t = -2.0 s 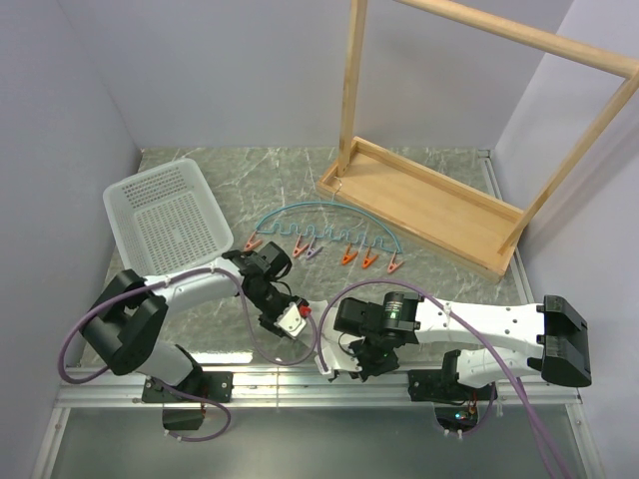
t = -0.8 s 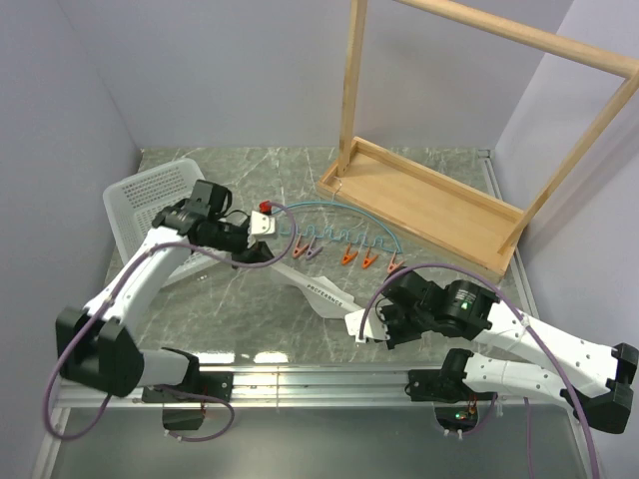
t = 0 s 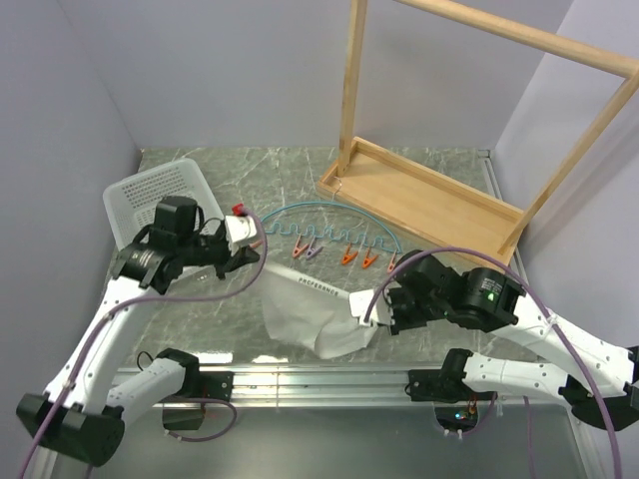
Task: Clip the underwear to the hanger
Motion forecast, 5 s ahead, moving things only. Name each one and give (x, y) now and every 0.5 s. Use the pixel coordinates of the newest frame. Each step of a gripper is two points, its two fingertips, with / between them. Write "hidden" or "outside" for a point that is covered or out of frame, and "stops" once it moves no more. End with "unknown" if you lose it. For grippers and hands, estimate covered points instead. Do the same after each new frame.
white underwear: (316, 310) (306, 296) (312, 309) (316, 317) stops
robot's left gripper: (259, 257)/(259, 257) (253, 274)/(253, 274) (261, 279)/(261, 279) (274, 278)/(274, 278) (275, 274)/(275, 274) stops
robot's right gripper: (388, 313)/(388, 313) (388, 316)/(388, 316) (386, 321)/(386, 321) (377, 295)/(377, 295) (373, 288)/(373, 269) (326, 262)/(331, 245) (291, 266)/(299, 251) (290, 269)/(298, 255) (289, 283)/(295, 261) (287, 280)/(291, 262) (283, 274)/(285, 261)

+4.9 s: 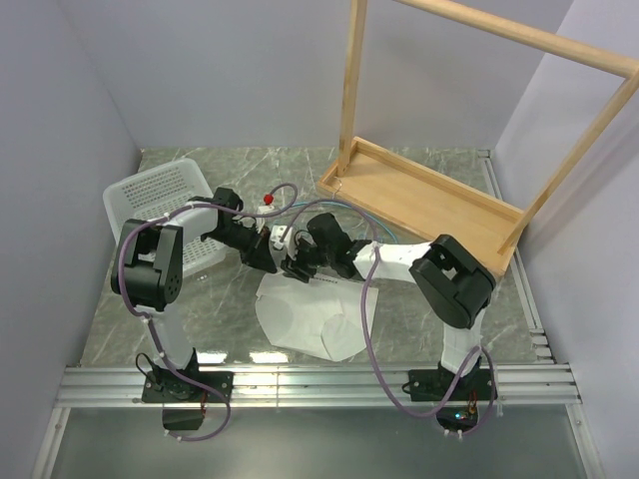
teal hanger with clips: (327, 231) (327, 231) (327, 231) (327, 231) (327, 231) (328, 231) (331, 233) (335, 235) (340, 237) (346, 238) (348, 238)
robot's left gripper: (277, 271)/(277, 271) (276, 267)/(277, 269) (256, 239)/(267, 247) (239, 233)/(252, 238) (245, 231)/(258, 237) (250, 236)/(263, 243) (253, 235)/(264, 241) (261, 239)/(261, 239) (272, 240)/(272, 240) (275, 241)/(275, 241) (276, 238)/(276, 238)
robot's right gripper: (284, 275)/(287, 262) (283, 274)/(283, 274) (282, 275)/(282, 275) (282, 276)/(282, 276) (281, 274)/(281, 274) (279, 273)/(279, 273) (279, 273)/(279, 273) (278, 274)/(278, 274) (277, 274)/(277, 274) (280, 267)/(280, 267) (277, 271)/(277, 271)

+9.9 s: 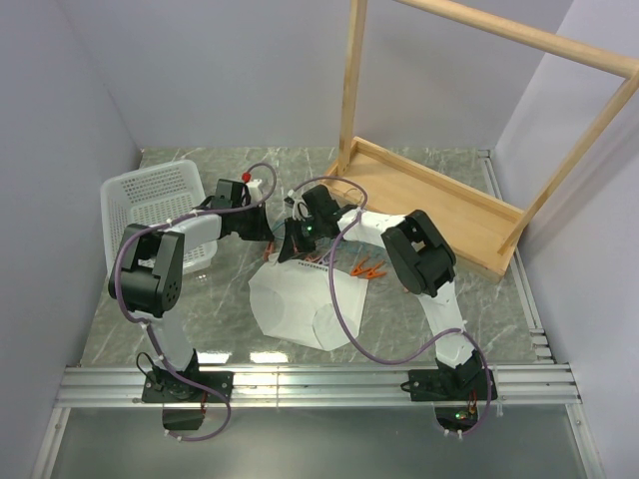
white underwear: (308, 301) (307, 301) (307, 301) (307, 301) (307, 301) (307, 301) (307, 301) (306, 302) (306, 302) (298, 309) (283, 311)
robot's left gripper: (273, 238)/(273, 238) (273, 237)/(273, 237) (273, 239)/(273, 239) (273, 238)/(273, 238) (271, 238)/(274, 239) (265, 234)/(273, 235) (253, 221)/(263, 225) (295, 269)/(298, 280) (317, 293)/(317, 304) (300, 305)/(299, 314) (289, 282)/(291, 297)
robot's right gripper: (280, 261)/(280, 261) (277, 263)/(277, 263) (276, 263)/(276, 263) (278, 262)/(278, 262) (278, 262)/(278, 262) (278, 263)/(280, 264) (280, 252)/(289, 251) (332, 250)/(341, 249) (367, 258)/(375, 259) (366, 266)/(374, 267) (361, 255)/(369, 256)

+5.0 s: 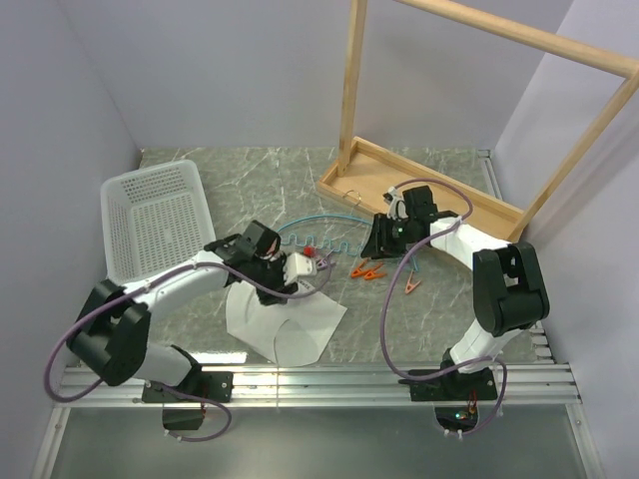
robot's left gripper: (286, 287)/(287, 302) (297, 250)/(304, 262) (280, 238)/(288, 245) (272, 232)/(281, 238) (273, 235)/(282, 240) (271, 235)/(281, 240) (271, 235)/(280, 241) (269, 234)/(278, 240) (267, 246)/(276, 251) (288, 288)/(290, 307) (310, 309)/(309, 328)
robot's right gripper: (362, 255)/(369, 257) (344, 249)/(359, 244) (346, 242)/(346, 221) (333, 270)/(321, 253) (335, 266)/(325, 252) (337, 266)/(327, 253) (335, 267)/(325, 254) (332, 265)/(326, 258) (329, 260)/(329, 260) stops

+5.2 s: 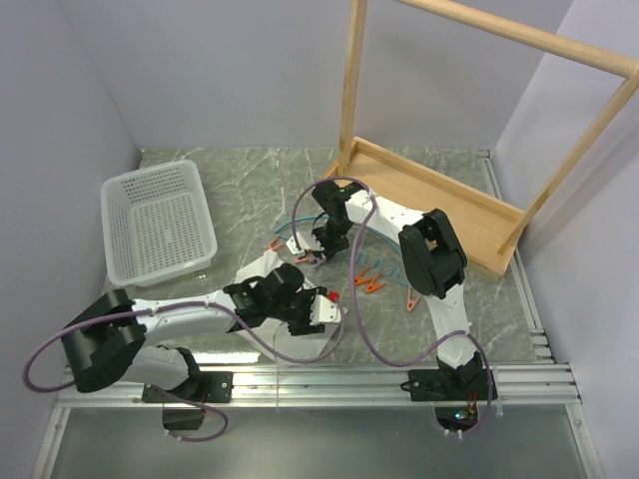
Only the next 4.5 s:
white underwear: (284, 309) (284, 309) (281, 308) (278, 307) (278, 307) (276, 307) (266, 306) (264, 304) stops
robot's left gripper: (323, 309)/(322, 328) (331, 304)/(331, 321) (328, 311)/(328, 311) (304, 303)/(305, 314) (309, 304)/(313, 321) (319, 312)/(319, 312) (298, 307)/(298, 307) (285, 288)/(285, 288) (284, 289)/(284, 289) (283, 283)/(283, 283)
robot's right gripper: (327, 258)/(327, 258) (328, 259)/(328, 259) (329, 260)/(329, 260) (329, 260)/(329, 260) (329, 260)/(329, 260) (329, 260)/(329, 260) (327, 259)/(327, 259) (322, 259)/(322, 259) (315, 258)/(315, 258) (312, 257)/(312, 257)

